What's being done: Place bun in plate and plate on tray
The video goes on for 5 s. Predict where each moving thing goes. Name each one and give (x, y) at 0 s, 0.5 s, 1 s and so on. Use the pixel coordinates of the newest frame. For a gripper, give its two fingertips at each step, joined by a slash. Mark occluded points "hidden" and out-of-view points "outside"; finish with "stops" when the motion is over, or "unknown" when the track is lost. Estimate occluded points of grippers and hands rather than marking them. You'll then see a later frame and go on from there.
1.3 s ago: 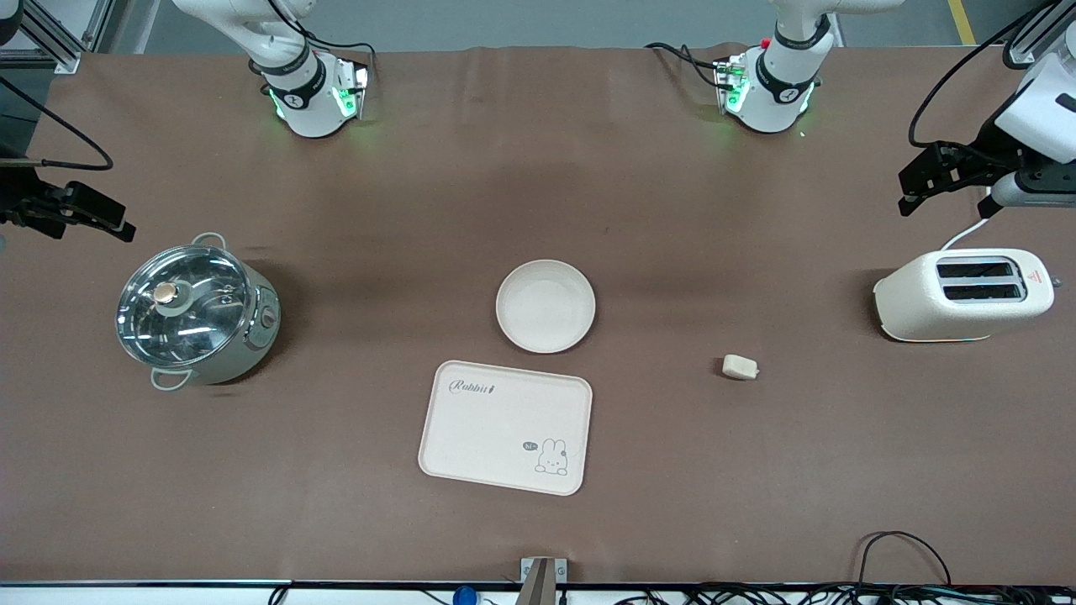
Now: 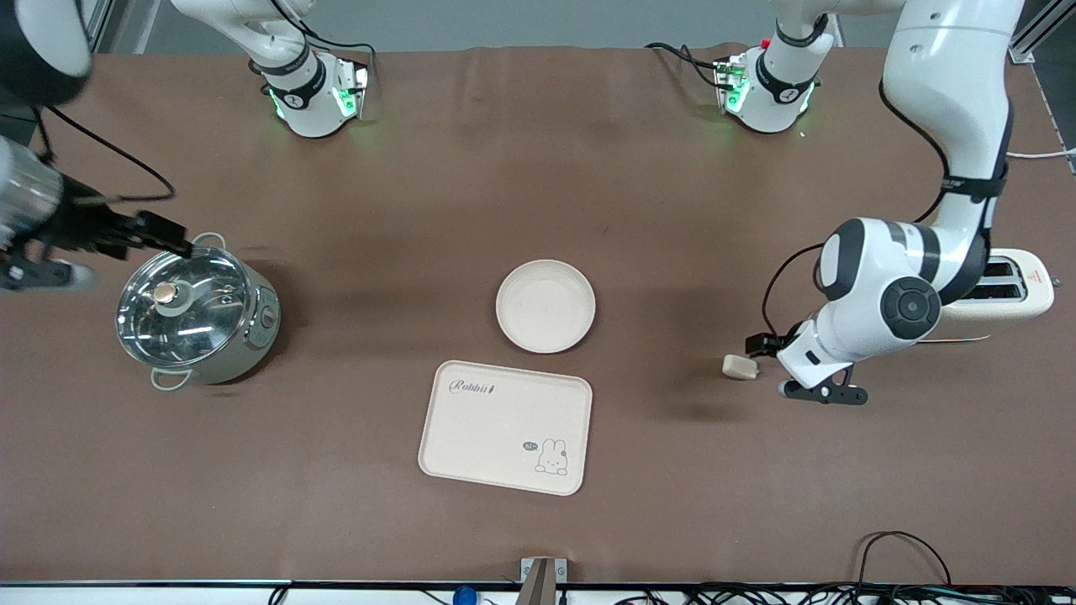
small white bun: (740, 366) (740, 366) (728, 370) (687, 353) (629, 320) (571, 288) (548, 276) (546, 282) (534, 316) (524, 342) (514, 368)
round cream plate: (545, 306) (545, 306) (545, 306) (545, 306) (545, 306) (545, 306) (545, 306) (545, 313) (526, 349) (515, 376) (504, 402)
robot's left gripper: (753, 353)/(801, 358) (718, 363)/(760, 367) (728, 365)/(744, 366) (637, 331)/(642, 330) (551, 298)/(568, 293) (557, 309)/(600, 299) (740, 339)/(798, 339) (861, 285)/(929, 290) (898, 216)/(972, 219) (898, 225)/(972, 228) (904, 227)/(978, 229)
robot's right gripper: (126, 252)/(186, 251) (239, 294)/(290, 291) (349, 306)/(390, 303) (442, 296)/(480, 297) (454, 300)/(491, 302) (471, 302)/(504, 304) (495, 301)/(512, 302) (499, 307)/(501, 307) (477, 341)/(480, 341) (434, 401)/(436, 402) (450, 403)/(452, 404)

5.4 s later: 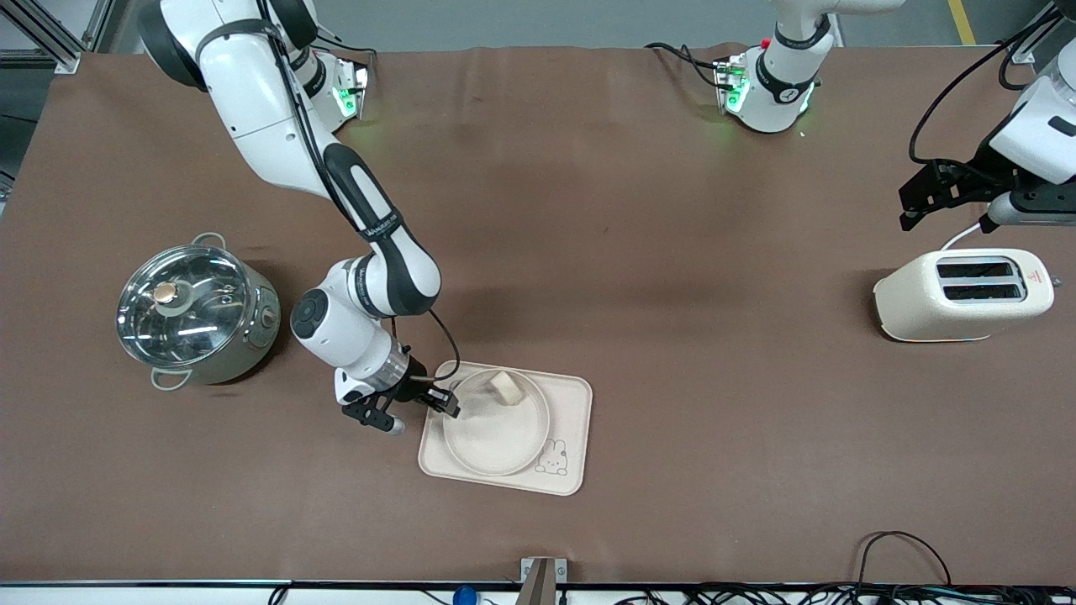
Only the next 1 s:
robot's right gripper: (441, 409)/(456, 414) (400, 405)/(436, 416) (187, 326)/(238, 330)

